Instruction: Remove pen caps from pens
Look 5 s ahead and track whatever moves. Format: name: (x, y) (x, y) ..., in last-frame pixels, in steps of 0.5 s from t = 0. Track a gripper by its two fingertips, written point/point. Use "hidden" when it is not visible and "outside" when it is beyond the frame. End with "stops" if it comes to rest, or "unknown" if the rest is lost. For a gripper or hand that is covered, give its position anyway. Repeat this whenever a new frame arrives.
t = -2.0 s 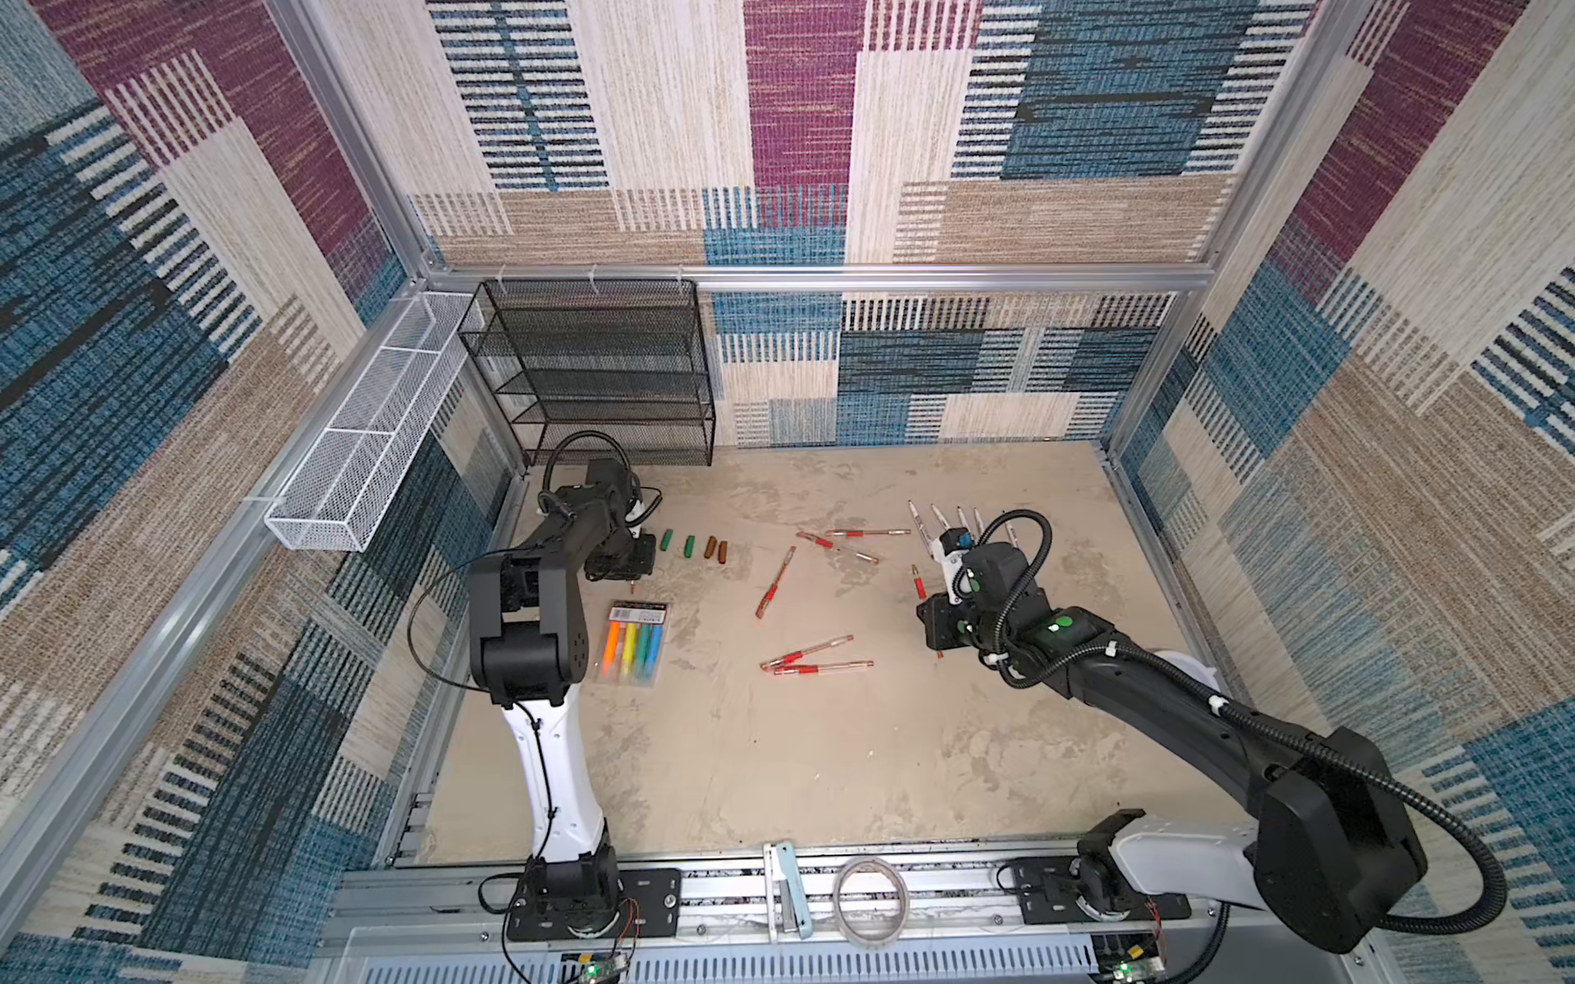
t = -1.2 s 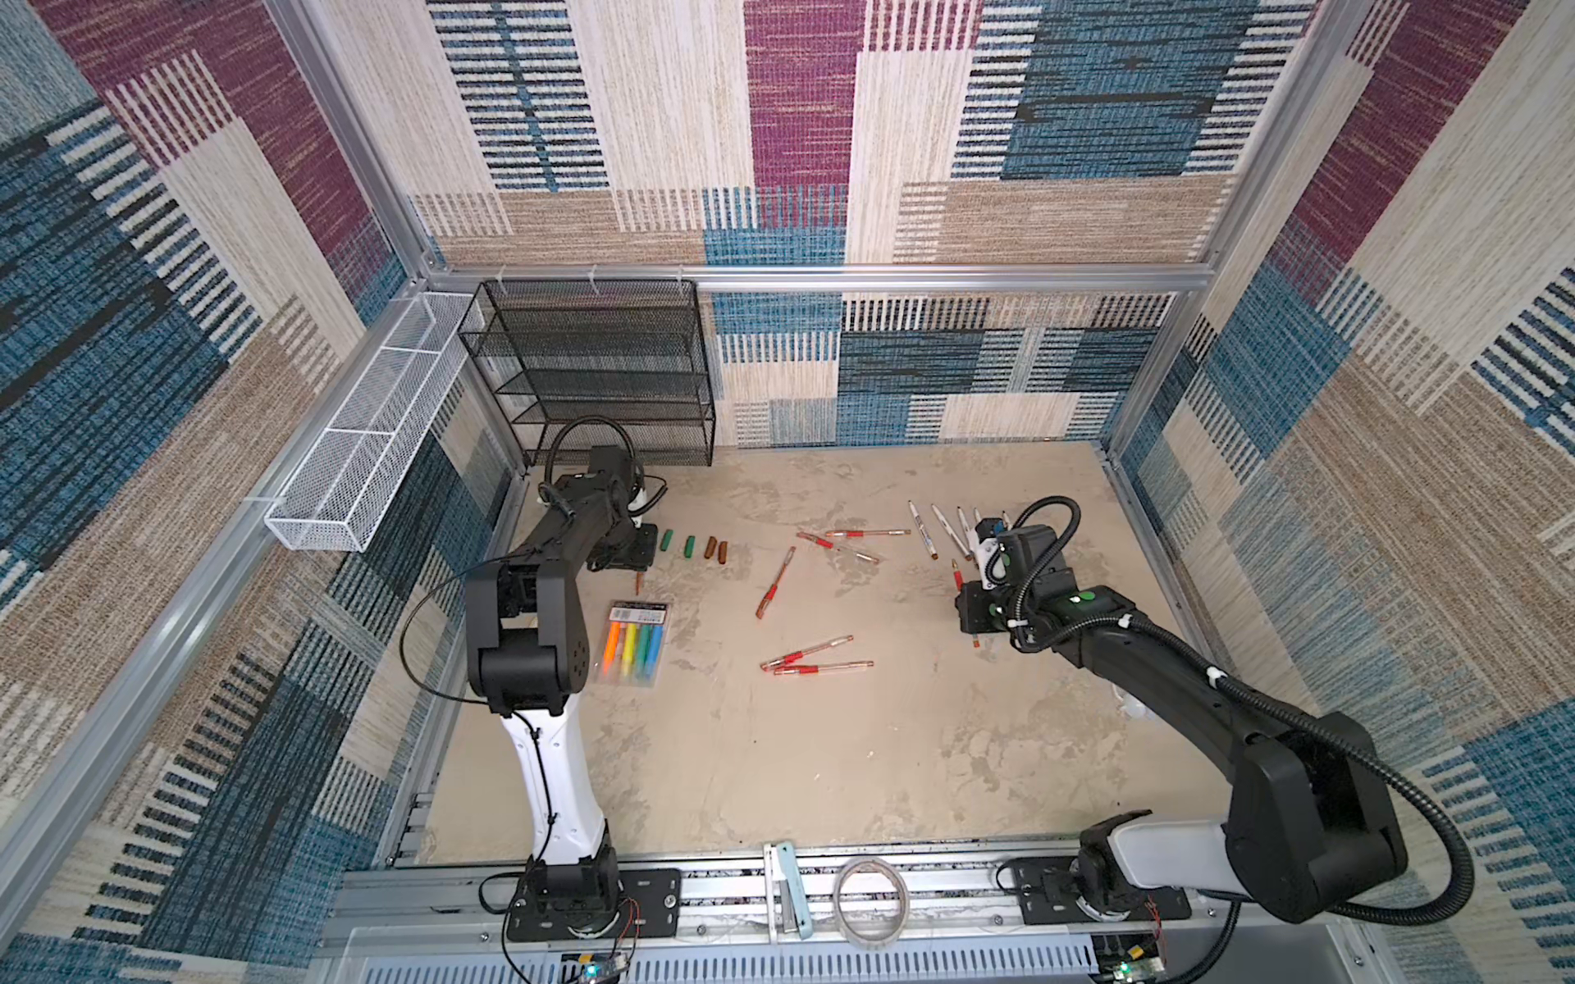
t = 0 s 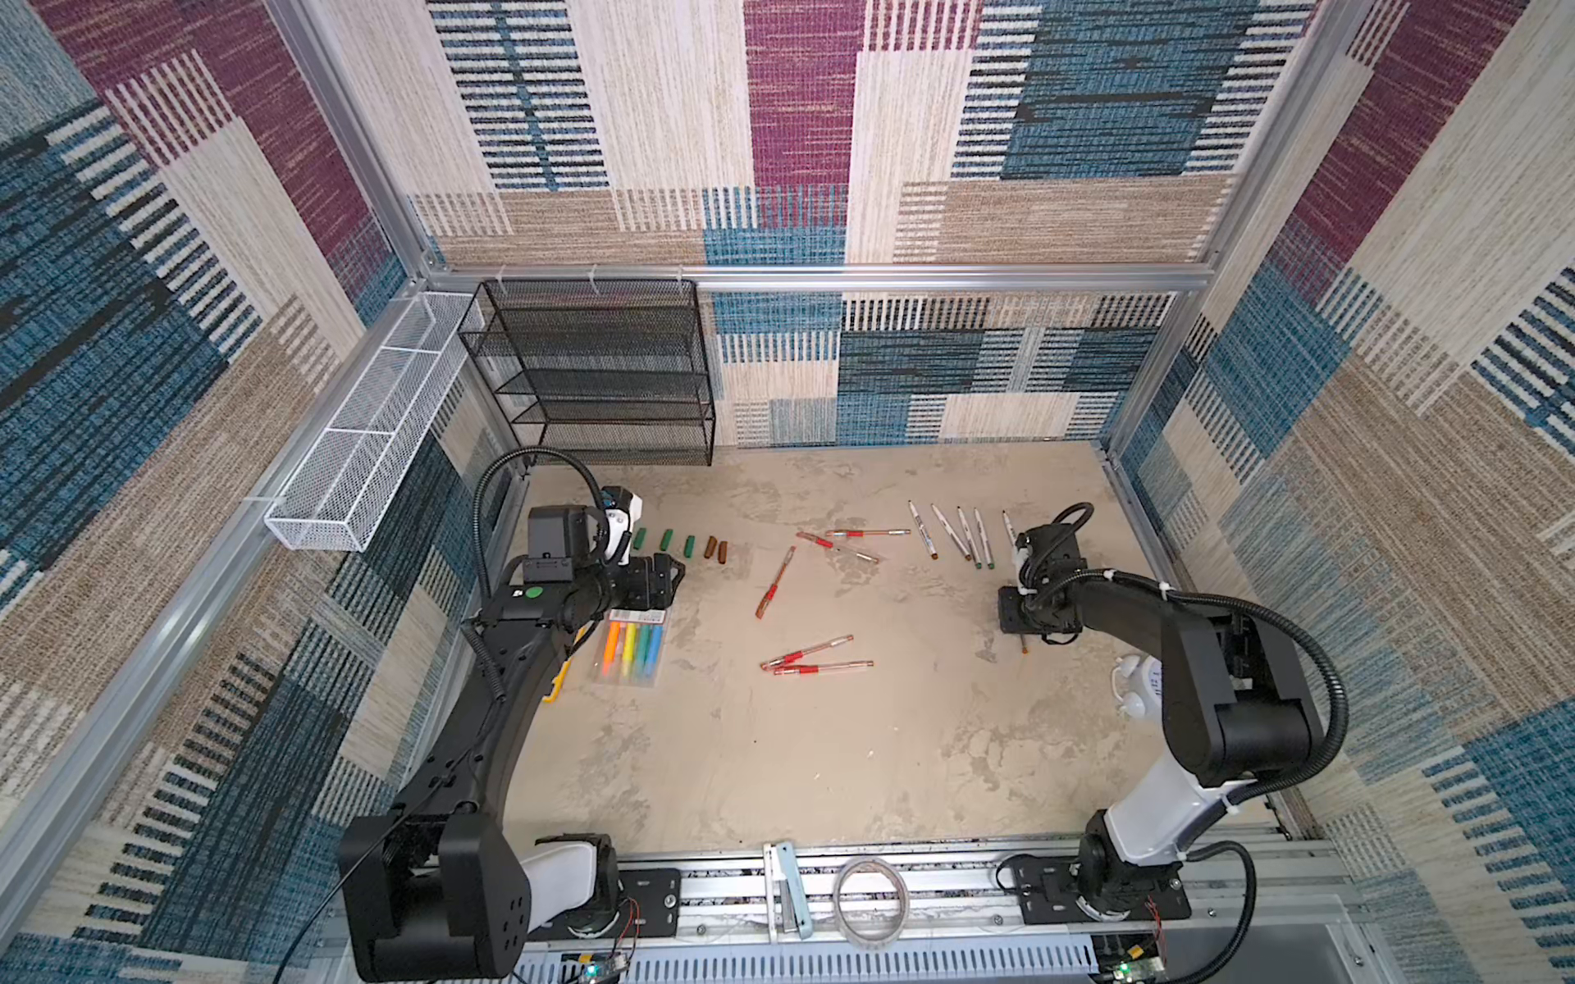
red pen: (822, 667) (822, 667) (822, 667) (822, 667) (822, 667) (822, 668) (823, 676) (822, 679) (813, 672) (778, 650) (751, 631)
red pen cap: (790, 669) (790, 669) (790, 669) (790, 669) (790, 669) (790, 669) (790, 670) (789, 663) (782, 649) (752, 620) (729, 597)
robot's left gripper: (634, 567)/(682, 569) (627, 564)/(676, 564) (620, 562)/(670, 561) (618, 562)/(668, 560) (615, 563)/(664, 561) (613, 566)/(663, 563) (613, 566)/(662, 563) (615, 564)/(664, 562) (655, 557)/(693, 558) (701, 559)/(718, 561) (724, 565)/(731, 571)
robot's right gripper: (1014, 619)/(1018, 619) (1013, 619)/(1025, 619) (974, 597)/(1003, 595) (890, 633)/(914, 620) (837, 666)/(856, 647) (823, 675)/(840, 655) (818, 687)/(826, 675) (823, 698)/(825, 693) (797, 667)/(799, 664) (751, 636)/(752, 633) (742, 623)/(742, 621)

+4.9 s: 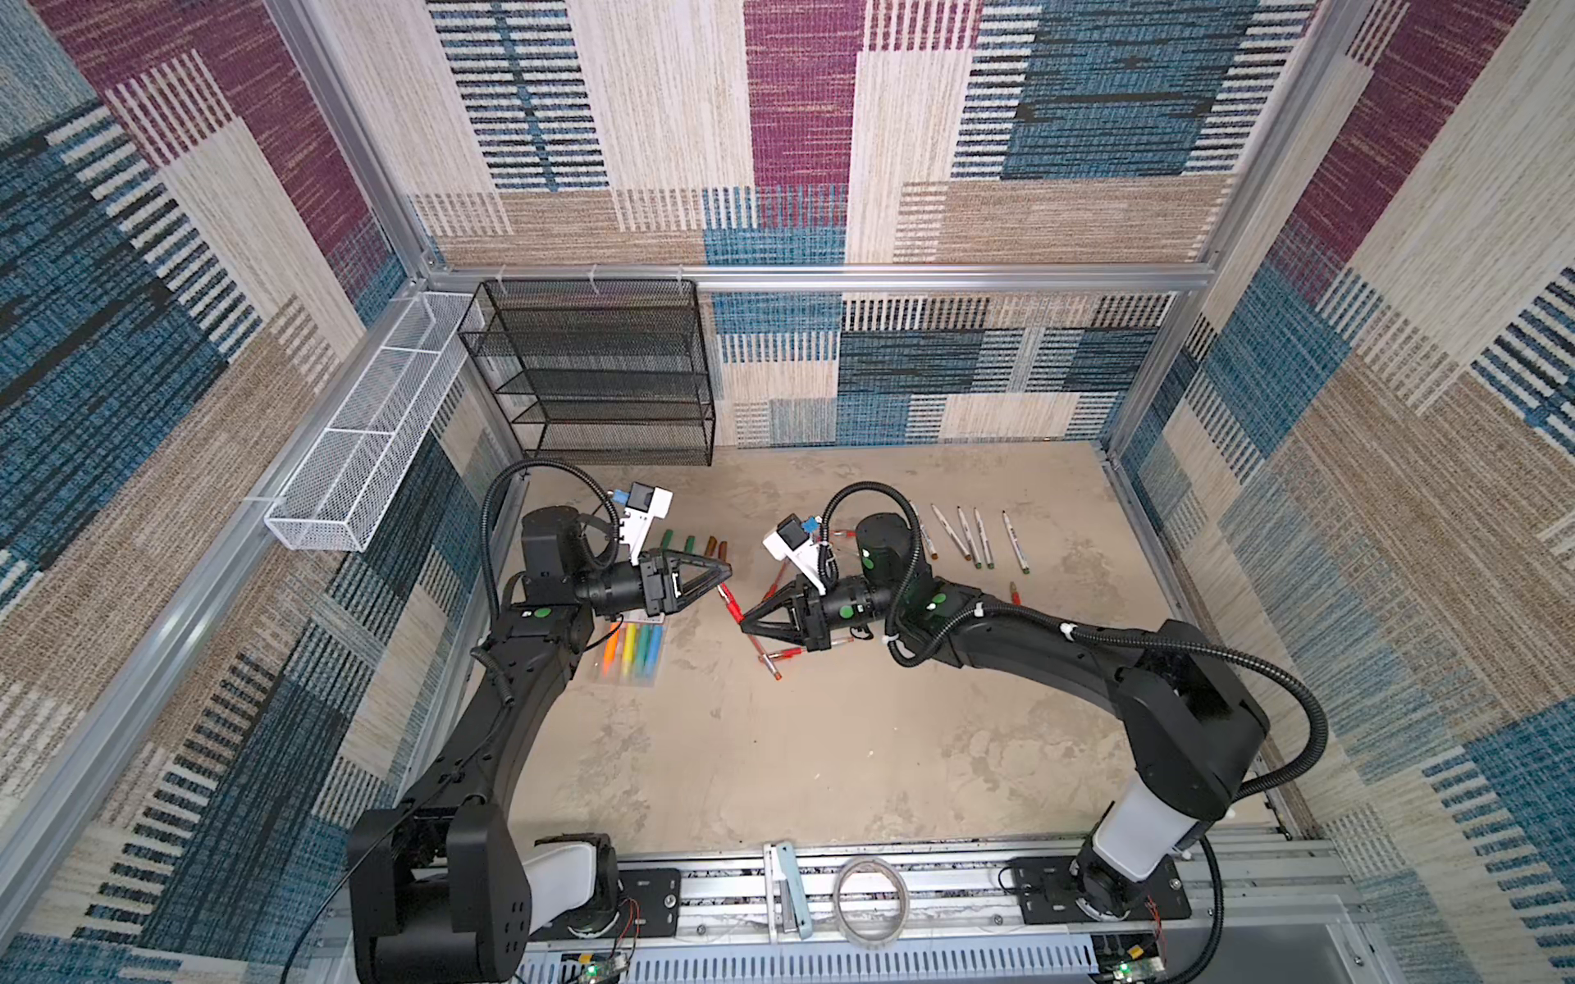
red pen: (751, 632) (751, 627) (751, 627) (768, 649) (816, 656) (889, 628) (929, 630) (953, 634) (981, 625) (1001, 618) (998, 618)
red pen cap: (728, 598) (731, 595) (731, 593) (714, 571) (697, 558) (668, 577) (660, 586) (658, 588) (657, 588) hidden hidden
robot's left gripper: (722, 565)/(730, 570) (731, 572)/(733, 574) (731, 571)/(732, 572) (718, 559)/(720, 560) (688, 539)/(691, 538) (665, 572)/(669, 571) (663, 579)/(668, 579) (653, 580)/(671, 580) (644, 566)/(679, 565) (633, 593)/(680, 593) (620, 593)/(674, 589)
robot's right gripper: (742, 626)/(742, 624) (741, 617)/(742, 614) (729, 622)/(734, 612) (749, 654)/(751, 651) (801, 645)/(803, 643) (878, 623)/(881, 622) (916, 630)/(920, 629) (941, 635)/(946, 635) (972, 621)/(976, 621) (996, 617)/(1001, 617) (993, 622)/(998, 622)

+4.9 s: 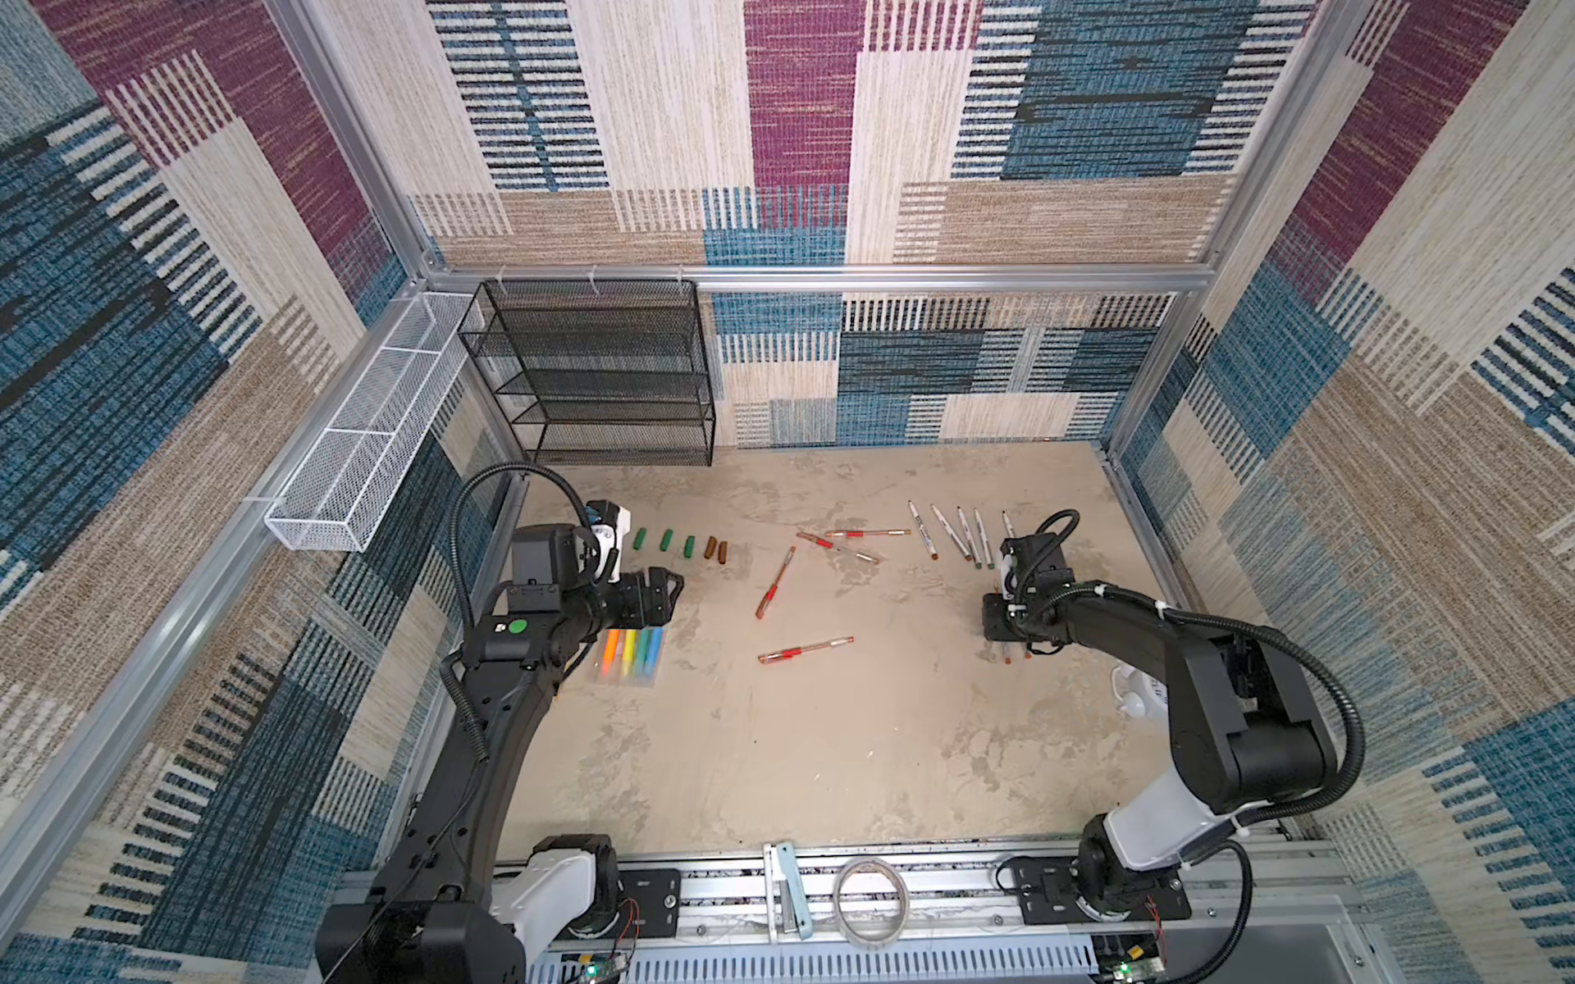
red pen: (805, 649) (805, 649) (805, 649) (805, 649) (805, 649) (805, 649) (810, 659) (813, 660) (773, 633) (748, 636) (740, 633)
red pen cap: (773, 657) (773, 657) (773, 657) (773, 657) (773, 657) (773, 657) (777, 655) (784, 640) (746, 603) (723, 605) (715, 604)
robot's left gripper: (625, 582)/(679, 581) (621, 592)/(676, 590) (617, 592)/(673, 591) (616, 592)/(672, 591) (614, 591)/(670, 590) (614, 589)/(670, 589) (614, 589)/(671, 589) (638, 588)/(687, 590) (684, 584)/(711, 582) (704, 584)/(718, 582) (712, 581)/(715, 581)
robot's right gripper: (994, 622)/(999, 622) (990, 619)/(998, 619) (990, 602)/(1002, 602) (924, 587)/(950, 581) (836, 628)/(859, 608) (804, 653)/(822, 630) (814, 665)/(818, 658) (816, 665)/(818, 663) (774, 633)/(776, 631) (744, 637)/(745, 635) (735, 635)/(736, 632)

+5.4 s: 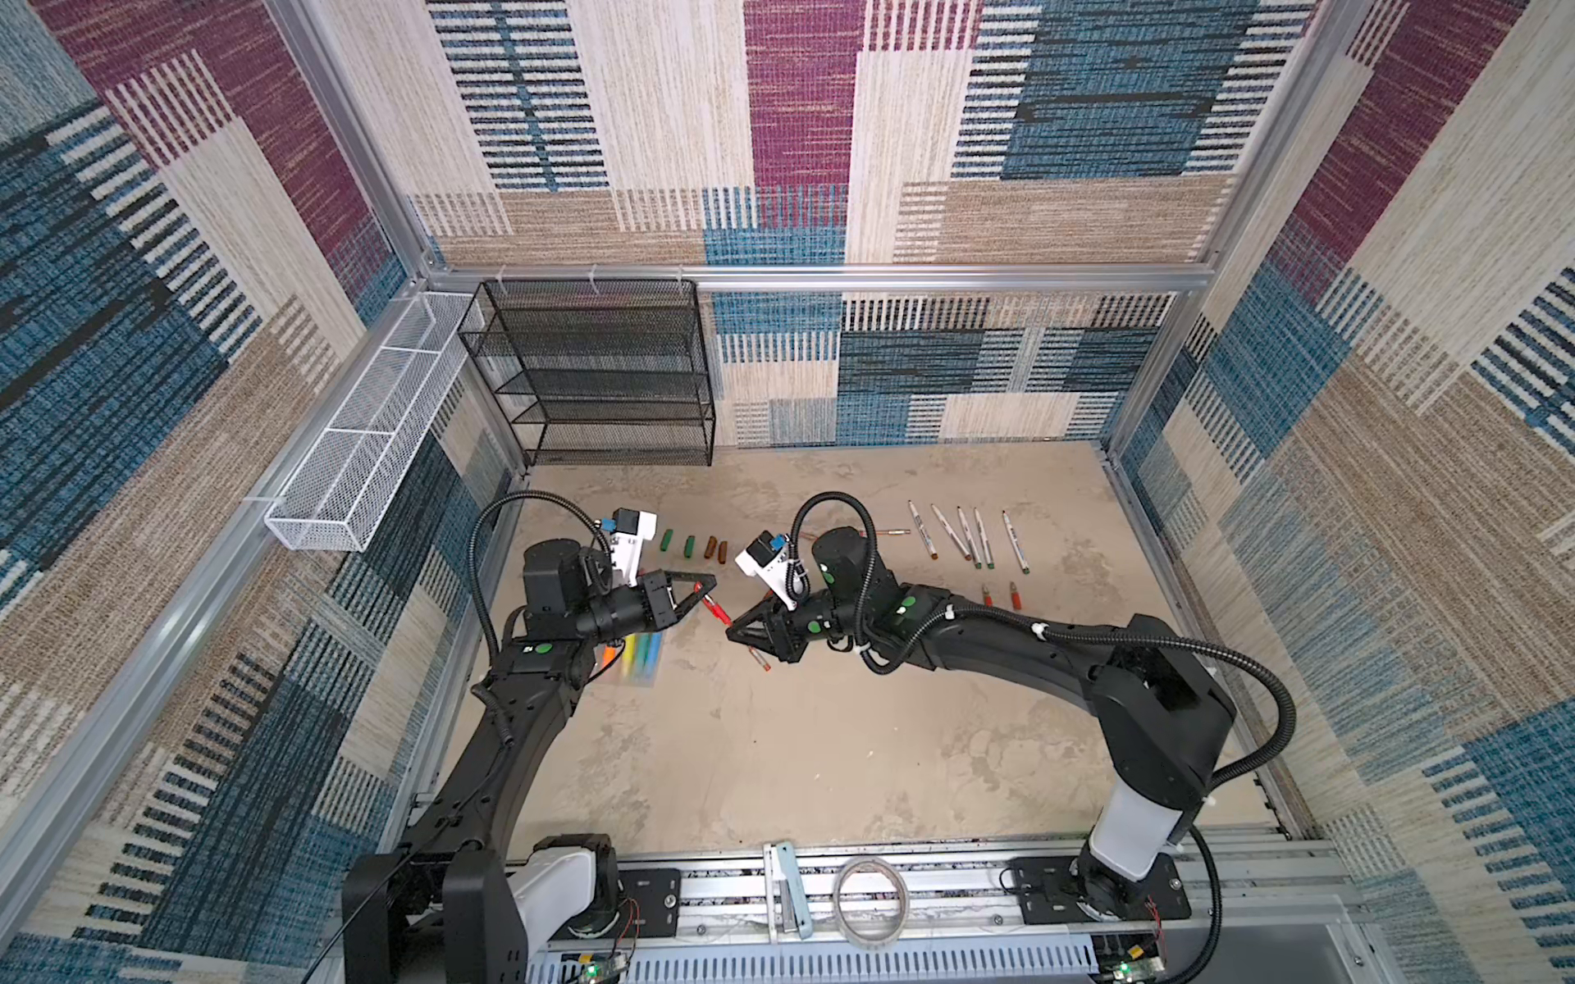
red pen: (736, 630) (767, 657) (811, 657) (866, 630) (898, 630) (925, 627) (949, 615) (969, 614) stops
red pen cap: (711, 603) (699, 581) (690, 571) (684, 578) (692, 585) (696, 595) stops
robot's left gripper: (711, 581)/(714, 580) (704, 572)/(706, 571) (691, 542)/(694, 542) (690, 564)/(694, 564) (693, 577)/(697, 578) (688, 576)/(702, 577) (676, 576)/(709, 579) (646, 596)/(693, 600) (630, 584)/(679, 585) stops
robot's right gripper: (728, 634)/(732, 629) (747, 651)/(748, 648) (801, 659)/(804, 657) (861, 629)/(864, 628) (893, 631)/(897, 630) (918, 625)/(922, 624) (945, 613)/(948, 612) (966, 611)/(970, 611) (973, 617)/(977, 617) (970, 620)/(983, 621) (930, 566)/(950, 565)

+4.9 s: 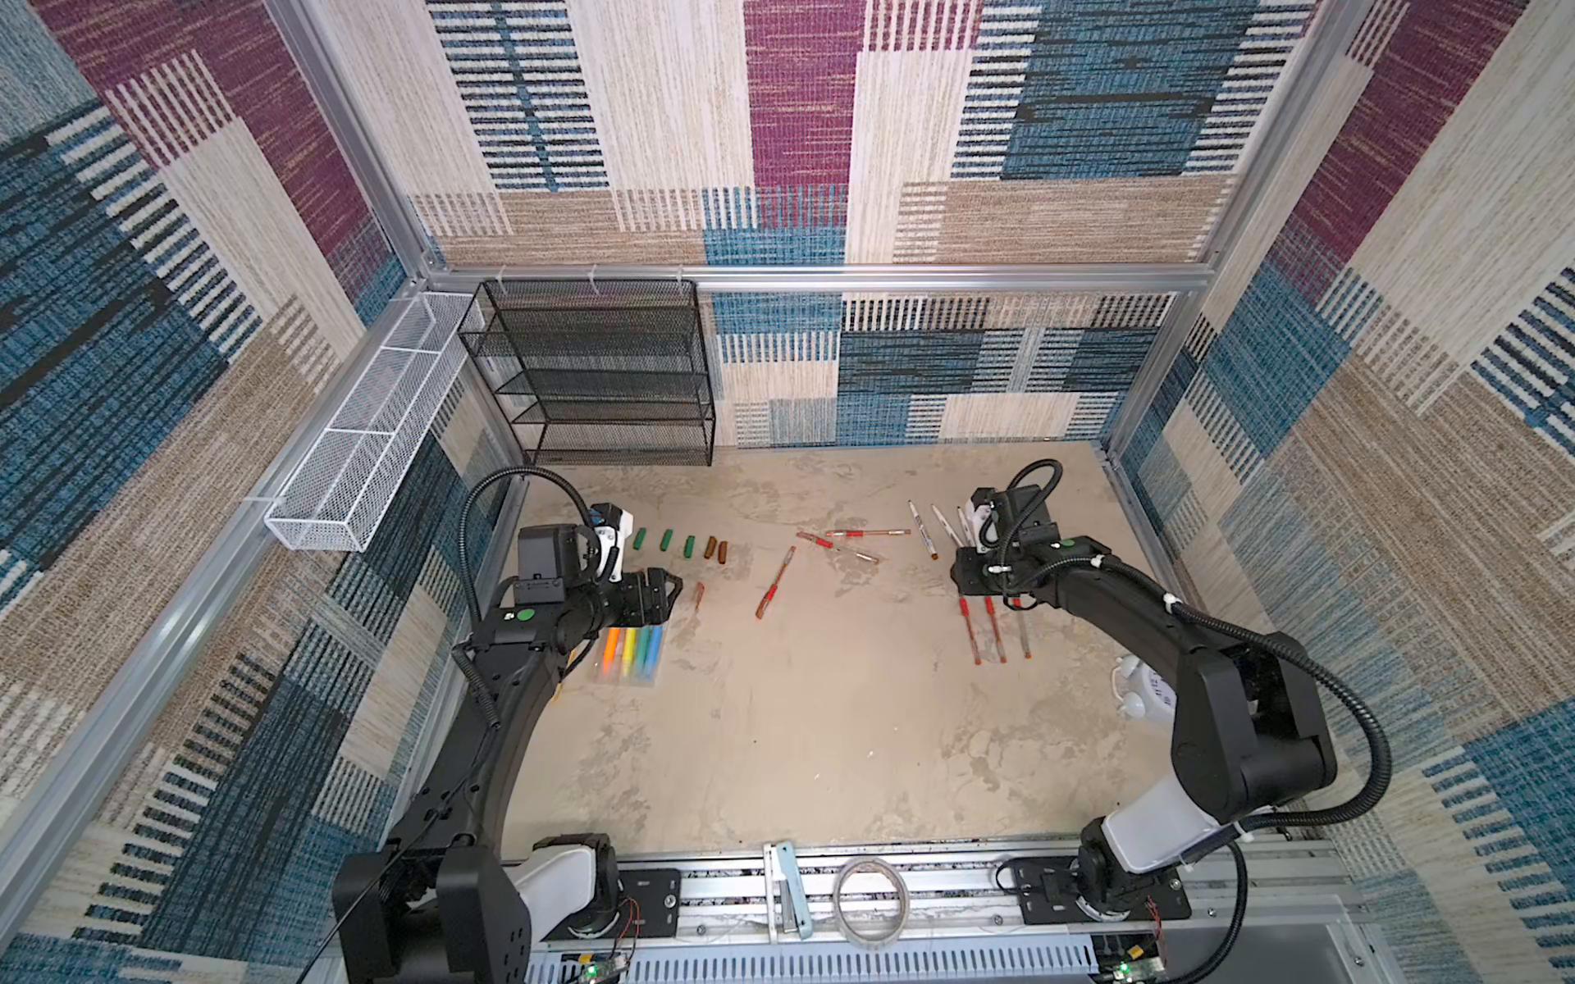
red pen: (775, 581) (775, 581) (775, 581) (780, 585) (794, 606) (794, 612) (793, 616) (792, 620) (747, 620) (720, 621) (714, 625)
red pen cap: (763, 605) (763, 605) (763, 605) (760, 605) (763, 598) (765, 597) (768, 596) (770, 595) (726, 594) (700, 593) (691, 591)
robot's left gripper: (631, 584)/(680, 584) (628, 583)/(677, 583) (626, 582)/(675, 582) (626, 579)/(675, 579) (626, 581)/(675, 581) (627, 580)/(676, 580) (626, 580)/(675, 579) (632, 580)/(679, 579) (669, 578)/(700, 571) (683, 576)/(699, 569) (689, 571)/(692, 569)
robot's right gripper: (951, 573)/(969, 573) (818, 541)/(841, 538) (753, 526)/(775, 523) (764, 562)/(785, 559) (791, 618)/(813, 612) (796, 622)/(817, 614) (787, 624)/(800, 616) (792, 623)/(795, 622) (748, 619)/(751, 617) (712, 614)/(714, 612) (705, 619)/(707, 617)

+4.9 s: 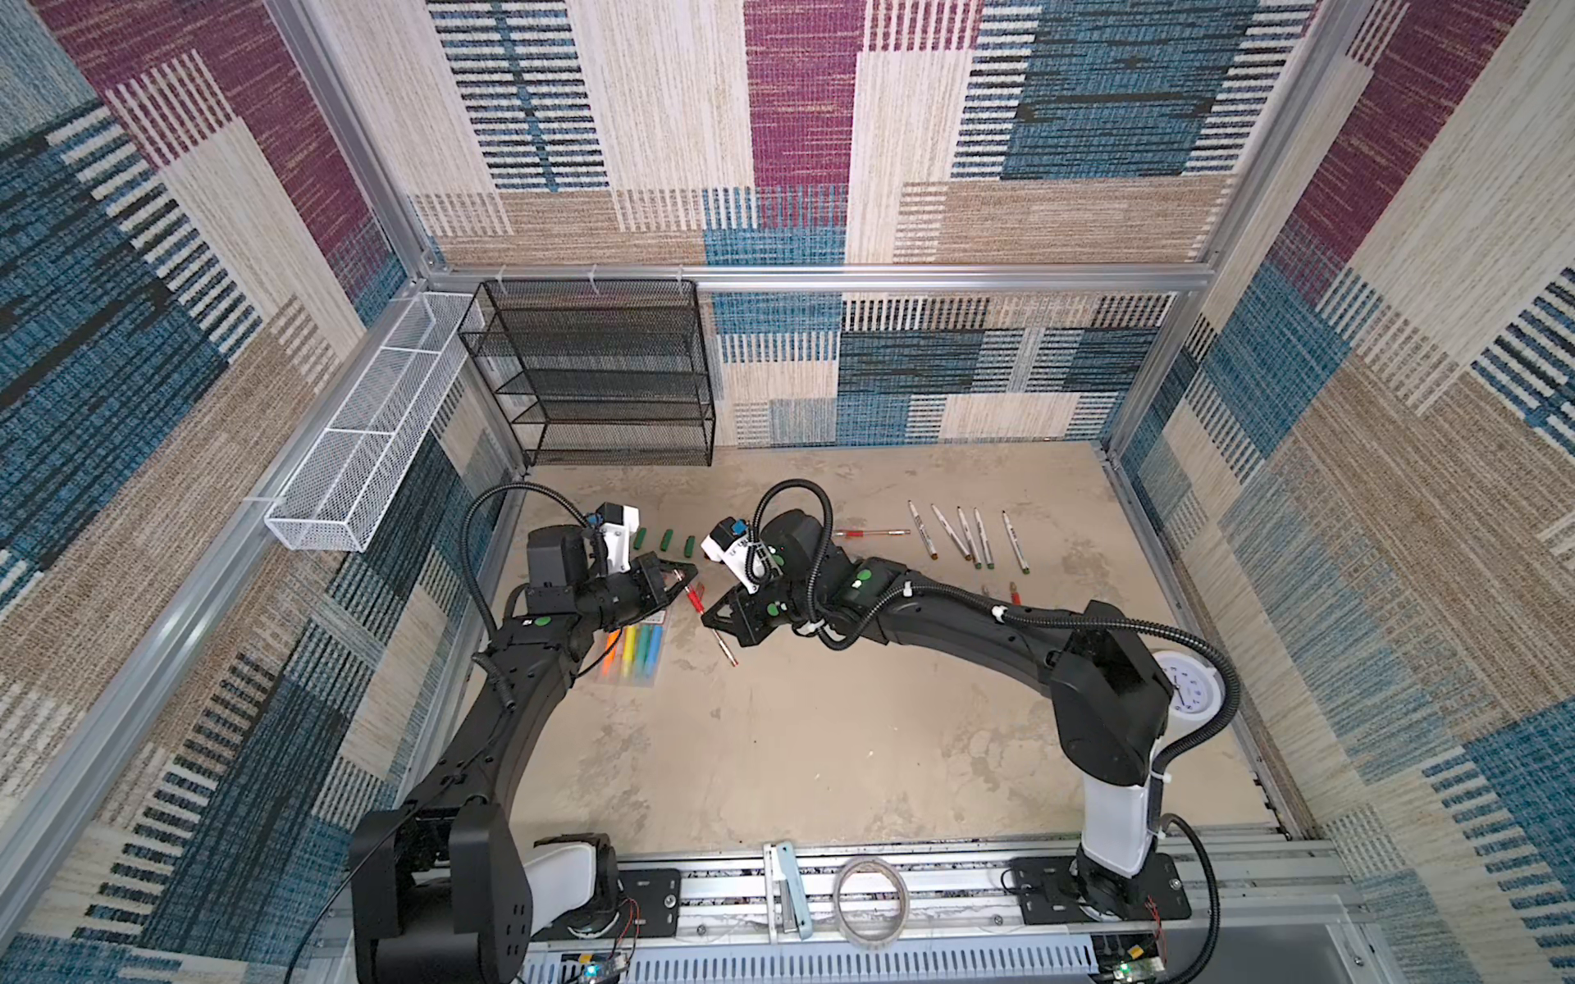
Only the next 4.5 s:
red pen: (709, 622) (737, 636) (766, 650) (795, 664) (861, 641) (887, 635) (904, 627) (921, 622) (937, 621) (946, 621)
red pen cap: (689, 593) (696, 584) (704, 575) (711, 566) (725, 594) stops
robot's left gripper: (690, 571)/(691, 570) (686, 571)/(690, 569) (687, 570)/(690, 568) (715, 553)/(719, 552) (735, 592)/(739, 591) (724, 599)/(729, 598) (716, 594)/(734, 594) (697, 582)/(732, 583) (652, 602)/(706, 605) (630, 588)/(685, 586)
robot's right gripper: (705, 619)/(707, 617) (700, 626)/(707, 621) (722, 651)/(725, 649) (792, 670)/(794, 668) (861, 645)/(864, 644) (884, 643)/(887, 642) (893, 640)/(897, 639) (922, 619)/(926, 619) (937, 618)/(940, 618) (942, 626)/(947, 626)

